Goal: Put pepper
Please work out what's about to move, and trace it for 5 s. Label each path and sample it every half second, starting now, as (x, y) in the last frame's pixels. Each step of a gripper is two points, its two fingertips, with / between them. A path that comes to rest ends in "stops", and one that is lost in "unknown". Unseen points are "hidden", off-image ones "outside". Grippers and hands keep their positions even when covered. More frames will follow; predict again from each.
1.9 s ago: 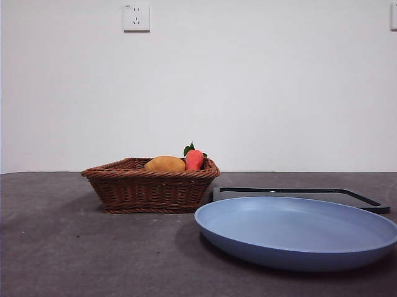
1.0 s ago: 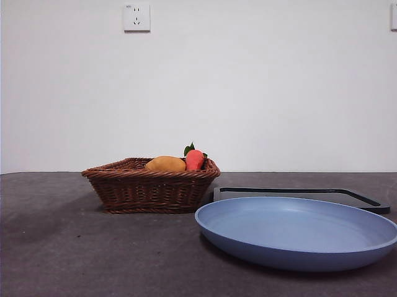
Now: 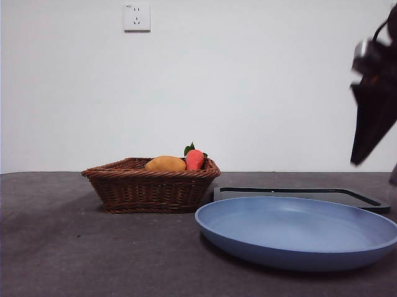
blue plate: (297, 233) (297, 233) (294, 234) (312, 103) (329, 53) (337, 30) (337, 30) (333, 56) (303, 130) (302, 143) (312, 153)
green pepper: hidden hidden hidden hidden hidden hidden hidden (166, 106) (259, 69) (283, 128) (291, 143)
left gripper: outside outside outside (93, 85)/(128, 65) (122, 154)/(158, 145) (145, 190)/(174, 187) (153, 191)/(171, 188) (155, 115)/(175, 116) (242, 73)/(273, 69) (264, 131)/(293, 132) (271, 139)/(300, 135)
right gripper: (354, 165)/(391, 183) (351, 213)/(380, 220) (358, 226)/(367, 229) (383, 99)/(390, 106) outside outside outside outside (363, 138)/(370, 142) (366, 140)/(372, 144) (382, 146)/(387, 154)

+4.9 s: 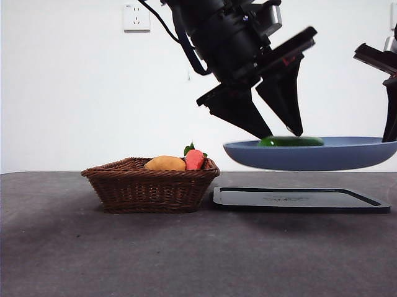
blue plate: (312, 153) (308, 152) (295, 187) (295, 189) stops
green pepper: (291, 143) (293, 143) (286, 182) (286, 184) stops
right gripper: (383, 145)/(388, 154) (374, 147)/(378, 157) (351, 182)/(355, 189) (355, 135)/(370, 145) (357, 100)/(381, 111) outside outside outside outside outside outside

